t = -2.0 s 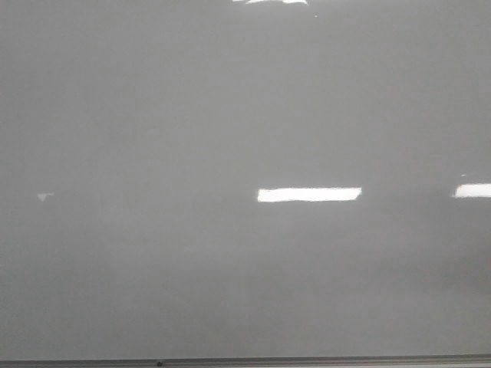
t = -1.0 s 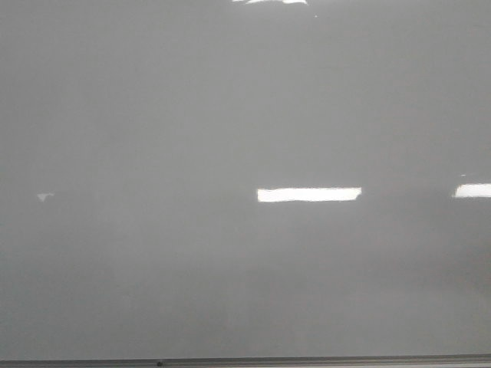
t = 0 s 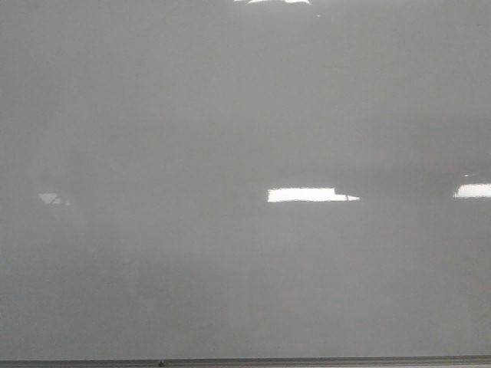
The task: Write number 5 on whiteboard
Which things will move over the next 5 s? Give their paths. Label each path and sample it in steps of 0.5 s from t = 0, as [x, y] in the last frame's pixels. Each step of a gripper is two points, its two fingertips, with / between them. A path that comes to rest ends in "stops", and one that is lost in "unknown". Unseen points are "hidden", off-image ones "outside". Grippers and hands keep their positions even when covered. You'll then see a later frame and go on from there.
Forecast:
white marker with black tape: hidden hidden hidden hidden hidden hidden [89, 133] [139, 140] [219, 152] stops
left gripper: outside outside outside outside outside outside [68, 169]/[81, 154] [108, 181]/[123, 166] [171, 200]/[191, 185] [173, 202]/[192, 187] [175, 203]/[194, 188]
right gripper: outside outside outside outside outside outside outside outside [372, 156]/[380, 79] [299, 169]/[305, 111] [259, 169]/[260, 132]

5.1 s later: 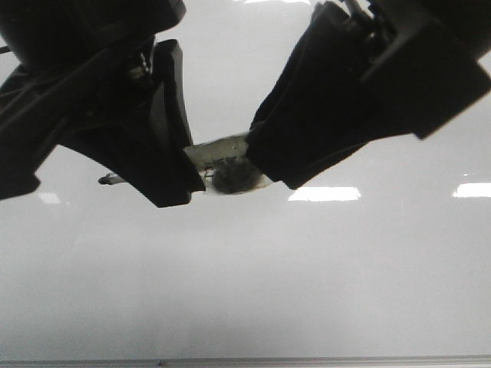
white marker with black tape: [223, 154] [313, 149] [480, 93] [480, 61] [429, 18] [371, 5] [339, 60] [360, 86] [363, 159] [313, 108] [344, 48]
left gripper: [175, 203]/[194, 188] [188, 228]/[200, 139] [190, 219]/[203, 144] [196, 182]/[214, 166] stops
right gripper: [261, 166]/[259, 133] [311, 171]/[308, 136] outside outside [459, 21]/[457, 2] [400, 13]/[398, 0] [365, 73]/[368, 57] [384, 107]/[390, 89] [388, 187]/[395, 167] [338, 136]/[345, 117] [363, 75]/[370, 57]

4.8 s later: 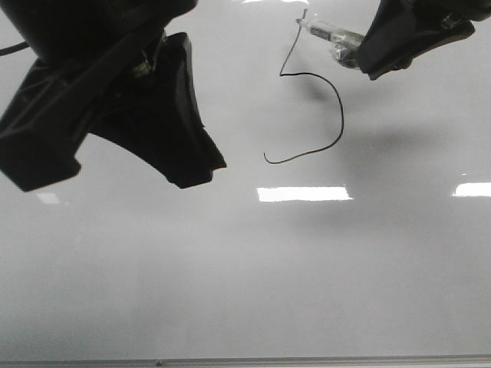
white marker with black tape: [344, 41] [344, 57] [378, 52] [353, 88] [326, 125] [293, 114] [266, 103] [265, 103] [221, 78] hidden hidden
left gripper: [196, 182]/[214, 166] [196, 182]/[214, 166] [196, 182]/[214, 166] [194, 122]/[216, 100] [192, 61]/[217, 33] [211, 92]/[233, 68] [228, 120]/[248, 98] [229, 112]/[250, 92] [191, 89]/[210, 69] outside outside
right gripper: [364, 68]/[371, 50] [362, 83]/[369, 66] [393, 89]/[404, 73] [388, 131]/[392, 104] [382, 175]/[379, 134] [350, 166]/[348, 123] [323, 158]/[321, 112] [324, 158]/[321, 112] [428, 62]/[415, 37] outside outside

